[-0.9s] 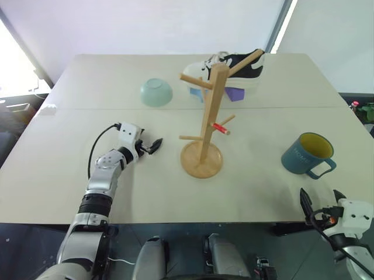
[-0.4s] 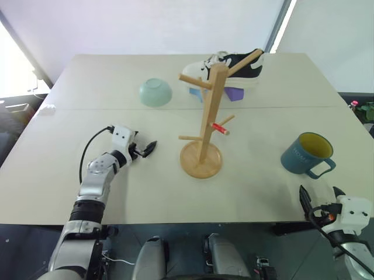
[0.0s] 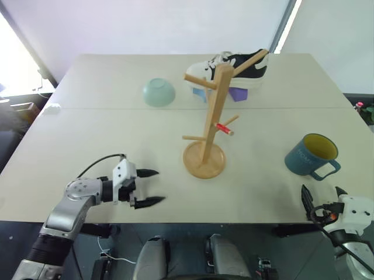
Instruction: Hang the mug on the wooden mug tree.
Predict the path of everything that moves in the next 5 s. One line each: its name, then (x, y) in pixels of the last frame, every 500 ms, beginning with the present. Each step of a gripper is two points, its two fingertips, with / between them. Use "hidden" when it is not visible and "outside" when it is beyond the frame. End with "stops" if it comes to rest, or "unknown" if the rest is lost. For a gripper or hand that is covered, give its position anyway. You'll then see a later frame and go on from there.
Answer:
teal mug with yellow interior: (309, 155) (309, 155) (309, 155) (314, 157) (254, 174) (230, 161) (219, 158) (209, 152) (212, 149) stops
left gripper: (159, 173)/(165, 197) (202, 169)/(206, 202) (202, 168)/(207, 201) (202, 167)/(207, 199) (186, 157)/(193, 185) (167, 143)/(175, 168) (166, 139)/(173, 164) (168, 131)/(175, 158) (168, 129)/(176, 156) (141, 130)/(156, 145) (124, 134)/(144, 142)
right gripper: (303, 184)/(335, 187) (311, 169)/(348, 175) (316, 168)/(347, 175) (328, 170)/(335, 171) (273, 166)/(277, 162) (250, 143)/(254, 138) (238, 137)/(241, 131) (228, 131)/(230, 125) (225, 134)/(235, 112) (258, 143)/(275, 131) (272, 148)/(291, 143)

